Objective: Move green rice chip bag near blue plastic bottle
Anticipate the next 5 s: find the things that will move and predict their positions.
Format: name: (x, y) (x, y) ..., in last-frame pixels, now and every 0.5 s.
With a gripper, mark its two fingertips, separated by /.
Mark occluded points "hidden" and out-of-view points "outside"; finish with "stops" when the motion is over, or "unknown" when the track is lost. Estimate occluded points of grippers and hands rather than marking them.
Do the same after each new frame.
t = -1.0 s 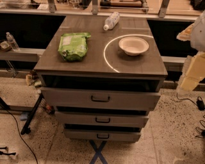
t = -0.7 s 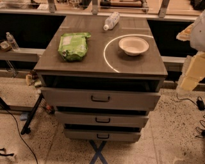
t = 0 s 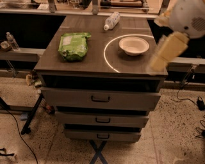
robot gripper: (151, 72)/(156, 21) (109, 55)/(130, 14) (94, 49)/(121, 13) (88, 50)/(115, 17) (74, 60)/(101, 30) (71, 67)/(97, 44) (72, 65)/(96, 47) (73, 60)/(96, 45) (72, 57)/(94, 42) (68, 57)/(91, 43) (64, 57)/(86, 44)

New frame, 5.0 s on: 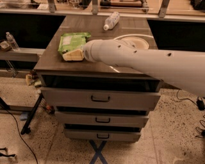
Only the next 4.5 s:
green rice chip bag: (74, 46) (72, 46) (71, 43) (72, 38) (77, 30) (92, 29) (98, 31) (102, 31) stops
robot gripper: (64, 57)/(86, 44) (63, 55)/(77, 47) (62, 51)/(70, 46) (64, 45)/(68, 43) (68, 36)/(71, 34) (82, 34)/(85, 33) (88, 35)/(91, 33) (90, 35)/(97, 32) (86, 38)/(106, 29) (88, 38)/(111, 27)

